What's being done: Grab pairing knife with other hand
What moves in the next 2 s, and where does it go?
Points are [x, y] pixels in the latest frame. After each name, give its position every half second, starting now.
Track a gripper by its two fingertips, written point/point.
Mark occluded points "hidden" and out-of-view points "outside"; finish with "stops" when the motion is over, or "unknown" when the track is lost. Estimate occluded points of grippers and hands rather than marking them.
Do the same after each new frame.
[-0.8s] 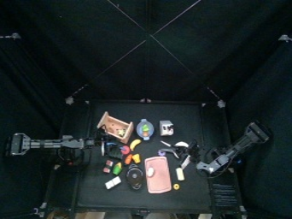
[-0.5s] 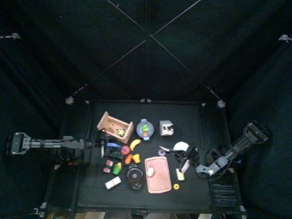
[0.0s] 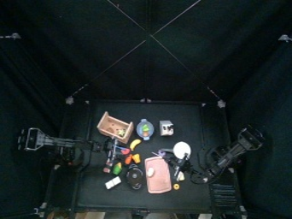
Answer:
paring knife: [160, 156] [155, 162] [153, 161] stops
robot's left gripper: [130, 148]/[128, 159] [143, 153]/[140, 163] [147, 155]/[143, 165] [148, 156]/[145, 163] [147, 157]/[145, 162]
robot's right gripper: [166, 163]/[168, 159] [161, 167]/[163, 163] [160, 166]/[161, 163] stops

